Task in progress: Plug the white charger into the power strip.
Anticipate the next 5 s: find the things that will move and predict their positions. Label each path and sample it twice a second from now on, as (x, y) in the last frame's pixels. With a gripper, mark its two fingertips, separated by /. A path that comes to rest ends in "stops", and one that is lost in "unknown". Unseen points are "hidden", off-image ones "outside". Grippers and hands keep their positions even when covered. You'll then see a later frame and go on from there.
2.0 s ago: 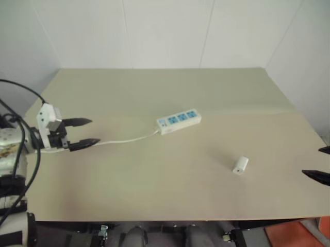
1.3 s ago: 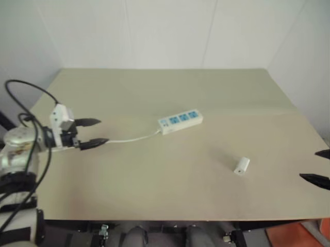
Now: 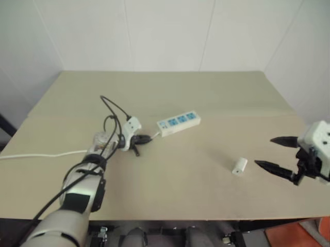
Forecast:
white power strip with blue sockets: (178, 123) (162, 136) (161, 138) (160, 140) (163, 143) (167, 149) (171, 155) (175, 159) stops
left gripper: (151, 136)/(153, 139) (134, 155)/(136, 157) (137, 144)/(142, 153) (139, 132)/(147, 148) (144, 136)/(151, 152) (149, 141)/(154, 158) (153, 146)/(157, 163) (157, 150)/(160, 167) stops
right gripper: (270, 140)/(254, 161) (268, 145)/(253, 165) (264, 144)/(249, 164) (260, 143)/(245, 163) (258, 145)/(248, 167) (252, 148)/(249, 172) (246, 151)/(251, 178) (226, 157)/(246, 175) (225, 164)/(249, 176) (226, 168)/(250, 178) (231, 171)/(247, 176)

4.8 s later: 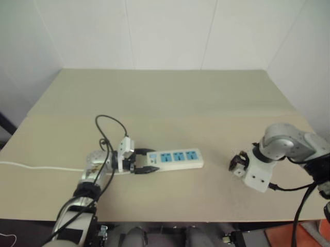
white power strip with blue sockets: (175, 160) (175, 160) (177, 165) (179, 168) stops
white charger: (241, 166) (242, 168) (207, 152) (177, 142) (167, 150) (168, 152) (168, 154) (171, 157) (173, 158) stops
left gripper: (156, 151)/(160, 168) (156, 151)/(159, 168) (159, 154)/(161, 173) (161, 156)/(162, 176) stops
right gripper: (229, 170)/(249, 176) (234, 172)/(245, 175) (199, 150)/(204, 157) (170, 133)/(169, 143) (161, 142)/(159, 150) (161, 143)/(160, 151) (163, 145)/(161, 153) (166, 148)/(164, 156) (168, 149)/(166, 158) (168, 151)/(166, 160) (168, 152)/(166, 163)

